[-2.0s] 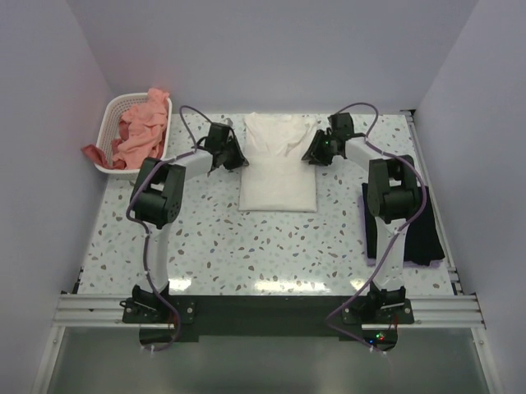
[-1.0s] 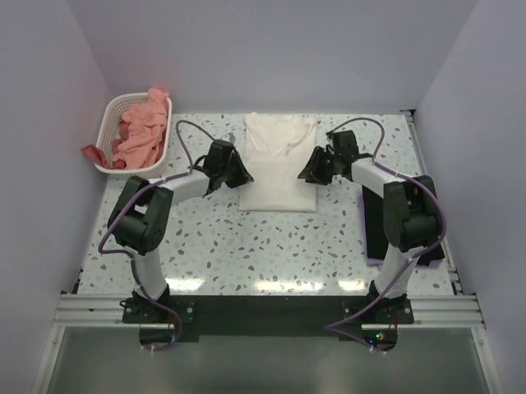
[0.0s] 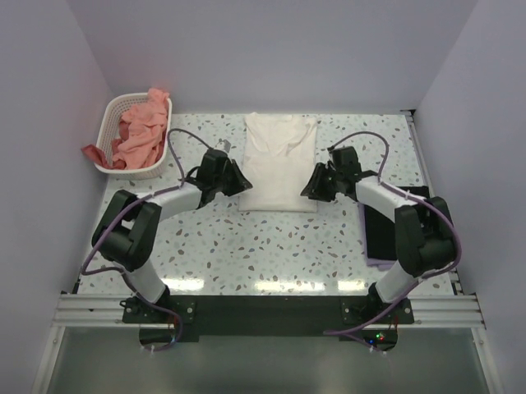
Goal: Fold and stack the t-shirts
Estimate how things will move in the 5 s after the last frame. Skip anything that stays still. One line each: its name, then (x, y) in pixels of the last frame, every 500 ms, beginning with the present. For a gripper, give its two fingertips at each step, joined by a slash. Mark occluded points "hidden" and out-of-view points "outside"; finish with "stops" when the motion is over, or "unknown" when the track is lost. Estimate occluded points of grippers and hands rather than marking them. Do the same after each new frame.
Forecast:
white t-shirt: (279, 163) (279, 163) (279, 163) (279, 163) (279, 178) (277, 201) (278, 211) stops
robot's left gripper: (249, 186)/(251, 185) (245, 204)/(247, 204) (233, 210)/(240, 207) (241, 209)/(245, 208) (240, 215)/(240, 215) (228, 251)/(228, 251) (218, 247)/(224, 246) (255, 195)/(259, 194) (283, 181)/(285, 180) (289, 190)/(291, 190) (290, 191)/(292, 190)
robot's right gripper: (302, 193)/(309, 196) (310, 209)/(316, 212) (315, 211)/(323, 214) (311, 209)/(317, 211) (313, 216)/(313, 216) (314, 254)/(314, 254) (318, 260)/(326, 263) (310, 187)/(318, 189) (310, 166)/(315, 168) (307, 160)/(312, 163) (308, 163)/(311, 165)

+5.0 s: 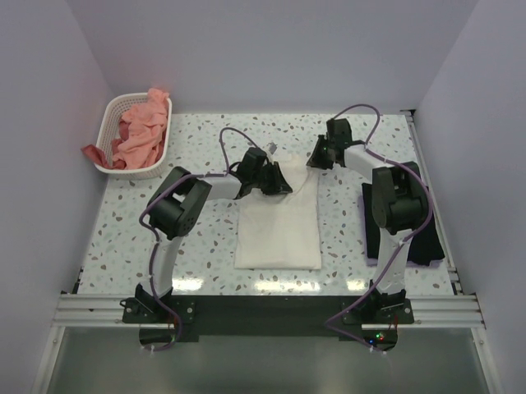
robot's left gripper: (290, 191)/(292, 190) (290, 191)/(292, 190) (289, 187)/(292, 186) (249, 155)/(250, 154) (244, 180)/(245, 180) stops
robot's right gripper: (308, 164)/(310, 165) (314, 160)/(314, 160) (317, 164)/(320, 165) (287, 138)/(295, 138) (245, 150)/(252, 148) (244, 155)/(251, 151) (241, 157)/(247, 153) (246, 156)/(247, 155) (251, 155)/(251, 155) (246, 149)/(251, 146) (244, 155)/(249, 153)

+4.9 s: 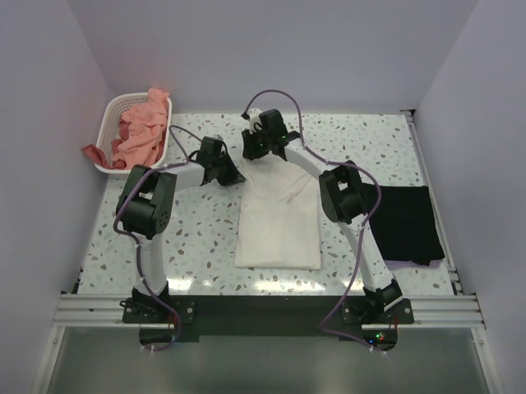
robot's left gripper: (244, 179)/(244, 179) (244, 179)/(244, 179) (244, 179)/(244, 178) (244, 179)/(244, 178) (244, 178)/(244, 178) (244, 178)/(244, 178) (244, 178)/(244, 178) (238, 177)/(239, 176) (249, 181)/(251, 180) (249, 181)/(252, 179) (232, 194)/(236, 191)
robot's right gripper: (244, 155)/(249, 152) (243, 156)/(248, 153) (243, 158)/(247, 156) (247, 158)/(247, 158) (254, 156)/(255, 155) (261, 154)/(262, 154) (265, 156)/(265, 156) (255, 153)/(256, 152) (257, 152)/(259, 152) (275, 138)/(285, 138) (302, 214)/(312, 217)

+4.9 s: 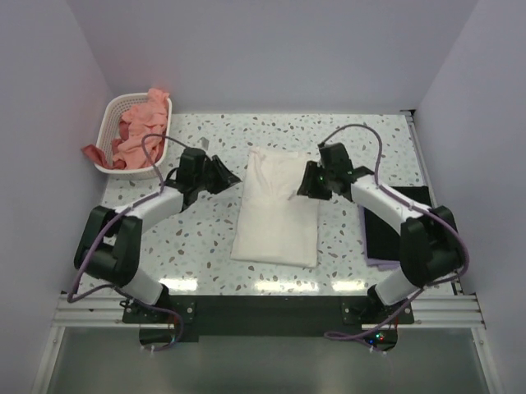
robot's left gripper: (235, 182)/(239, 180) (222, 239)/(229, 236) (220, 249)/(230, 246) (225, 253)/(233, 251) (227, 255)/(235, 253) (234, 261)/(243, 260) (237, 259)/(240, 259) (237, 261)/(237, 261) (240, 273)/(240, 273) (243, 249)/(243, 249) (247, 204)/(247, 204)
robot's right gripper: (298, 193)/(308, 196) (313, 251)/(322, 254) (308, 262)/(315, 267) (311, 266)/(314, 269) (316, 266)/(316, 266) (317, 265)/(317, 265) (318, 264)/(318, 264) (317, 263)/(317, 263) (323, 274)/(324, 274) (331, 255)/(331, 256) (334, 224)/(334, 224)

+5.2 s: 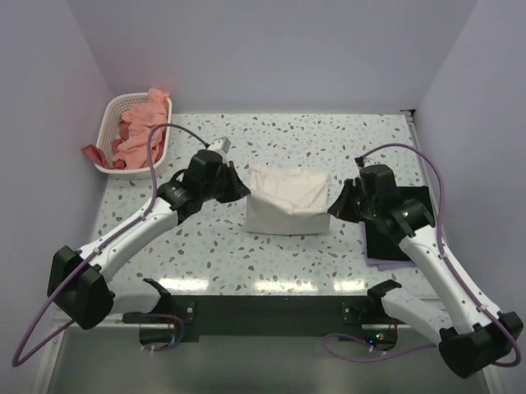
white t-shirt: (288, 201) (288, 188) (286, 182) (286, 182) (286, 183) (286, 184) (286, 185) (287, 185) (288, 184) (292, 183) (315, 170)
robot's left gripper: (249, 191)/(249, 191) (257, 145)/(257, 145) (245, 144)/(254, 138) (251, 152)/(255, 151) (261, 176)/(264, 175) (261, 176)/(264, 174) (289, 188)/(293, 188) (294, 196)/(297, 196) (296, 192)/(299, 192) (290, 178)/(294, 177) (289, 176)/(292, 176)
robot's right gripper: (330, 210)/(331, 210) (332, 164)/(332, 164) (322, 156)/(333, 163) (320, 166)/(334, 173) (312, 194)/(319, 196) (315, 197)/(328, 201) (317, 185)/(335, 193) (312, 183)/(327, 188) (319, 184)/(319, 184) (324, 184)/(324, 184) (348, 163)/(348, 163)

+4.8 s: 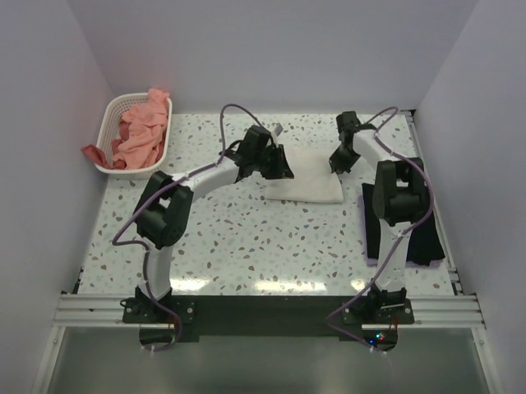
white t-shirt: (303, 175) (339, 159) (373, 166) (383, 171) (391, 172) (399, 172) (404, 171) (407, 171) (406, 176) (396, 190) (399, 217)
robot's left gripper: (290, 176)/(293, 176) (286, 177)/(289, 176) (286, 177)/(289, 177) (286, 177)/(289, 177) (286, 178)/(289, 177) (286, 178)/(289, 178) (286, 179)/(289, 179) (285, 180)/(288, 179) (285, 182)/(288, 181) (284, 185)/(287, 185) (284, 190)/(287, 189)
robot's right gripper: (336, 173)/(336, 173) (376, 156)/(376, 156) (403, 168)/(403, 168) (411, 171)/(411, 171) (417, 164)/(417, 165) (421, 160)/(421, 160) (427, 153)/(427, 153) (431, 148)/(431, 148) (432, 157)/(433, 157) (427, 182)/(428, 185) (403, 181)/(421, 210)

